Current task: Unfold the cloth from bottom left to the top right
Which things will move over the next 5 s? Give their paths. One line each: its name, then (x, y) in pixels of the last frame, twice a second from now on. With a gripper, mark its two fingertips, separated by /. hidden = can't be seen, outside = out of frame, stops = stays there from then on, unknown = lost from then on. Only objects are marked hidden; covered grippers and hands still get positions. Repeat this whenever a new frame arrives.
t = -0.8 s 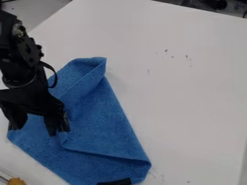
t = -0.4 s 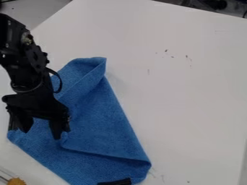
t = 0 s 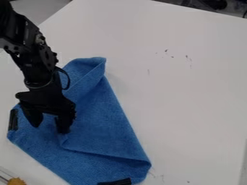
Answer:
blue cloth: (80, 128) (80, 128) (80, 128) (80, 128) (80, 128) (80, 128) (81, 127) (82, 126) (87, 123) (106, 123) (127, 126)
black robot gripper: (36, 127)/(64, 133) (42, 125)/(61, 129) (48, 123)/(58, 125) (40, 119)/(58, 122) (38, 124)/(63, 128) (43, 126)/(65, 131) (68, 117)/(83, 120) (98, 106)/(107, 108) (141, 100)/(145, 101) (179, 108)/(188, 110) (204, 113)/(226, 119)

